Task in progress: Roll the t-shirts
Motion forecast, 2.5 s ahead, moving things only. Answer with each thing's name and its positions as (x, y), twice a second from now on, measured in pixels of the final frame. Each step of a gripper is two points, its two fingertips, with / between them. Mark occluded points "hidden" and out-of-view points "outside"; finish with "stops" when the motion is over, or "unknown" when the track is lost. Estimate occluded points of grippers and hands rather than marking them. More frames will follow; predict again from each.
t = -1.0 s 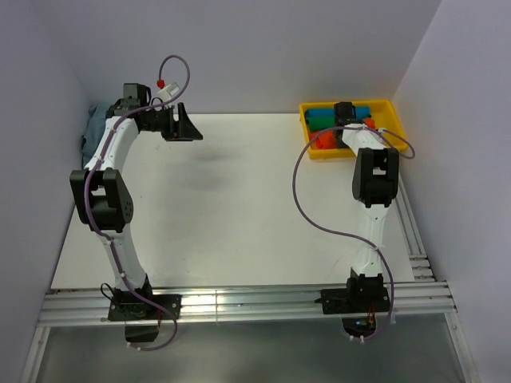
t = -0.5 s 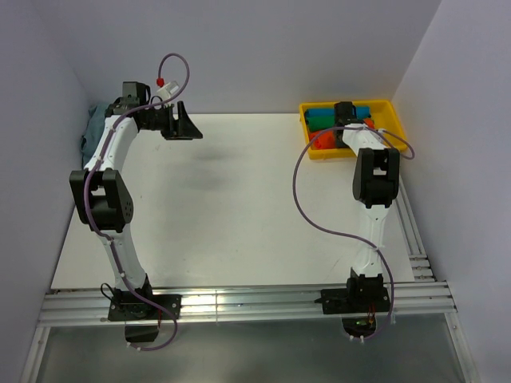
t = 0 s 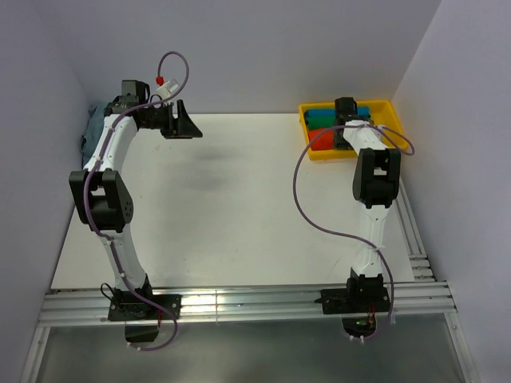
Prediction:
robot's left gripper: (193, 137)/(202, 135) (193, 136)/(202, 134) (193, 136)/(202, 134) (192, 137)/(202, 135) (178, 139)/(191, 140) (166, 162)/(181, 164)
robot's right gripper: (340, 129)/(339, 146) (339, 126)/(338, 147) (344, 125)/(344, 147) (348, 105)/(349, 129) (337, 117)/(348, 139) (302, 157)/(323, 168)

